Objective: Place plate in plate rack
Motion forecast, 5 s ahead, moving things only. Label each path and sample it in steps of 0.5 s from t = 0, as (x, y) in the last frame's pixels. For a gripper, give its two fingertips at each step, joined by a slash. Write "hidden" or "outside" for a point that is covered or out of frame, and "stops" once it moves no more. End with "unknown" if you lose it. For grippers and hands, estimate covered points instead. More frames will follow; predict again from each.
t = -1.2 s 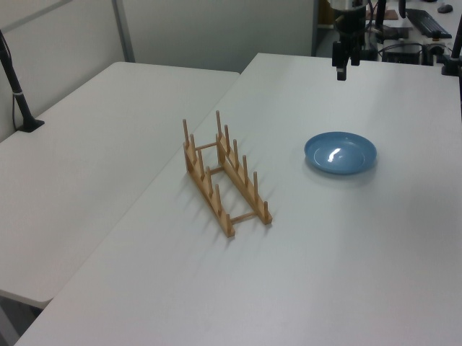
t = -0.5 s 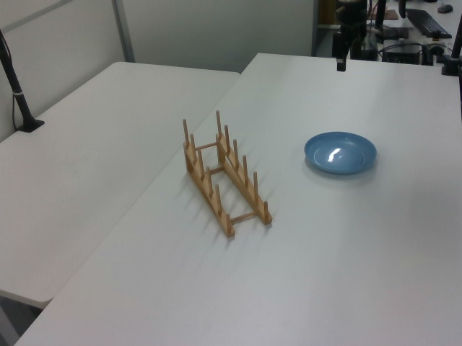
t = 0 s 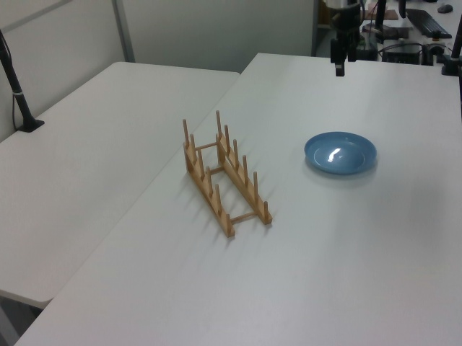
blue plate: (341, 153) (341, 153) (341, 153) (341, 153) (336, 153) (328, 154) (327, 151) (322, 132) (311, 104) (288, 88) (261, 79)
gripper: (352, 62)/(341, 76) (342, 87)/(338, 100) (337, 115)/(336, 128) (331, 127)/(332, 139) (328, 138)/(328, 142) (327, 138)/(327, 140) (324, 131)/(325, 133) (321, 114)/(322, 115) (316, 76)/(316, 77) (288, 61)/(289, 62) (269, 42)/(269, 44)

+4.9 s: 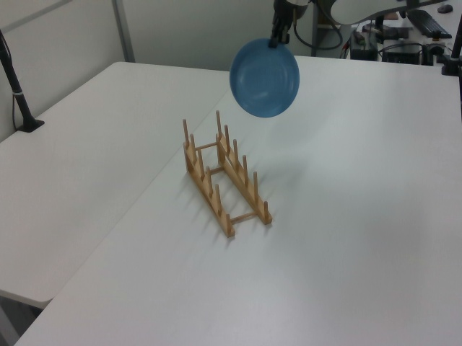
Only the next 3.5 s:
blue plate: (264, 78) (240, 84) (228, 103) (219, 127) (219, 141) (222, 150) stops
gripper: (271, 43)/(271, 45) (253, 46)/(252, 48) (242, 66)/(242, 68) (232, 89)/(232, 92) (230, 104)/(230, 107) (233, 98)/(226, 126) (242, 103)/(222, 125) (301, 89)/(286, 103)

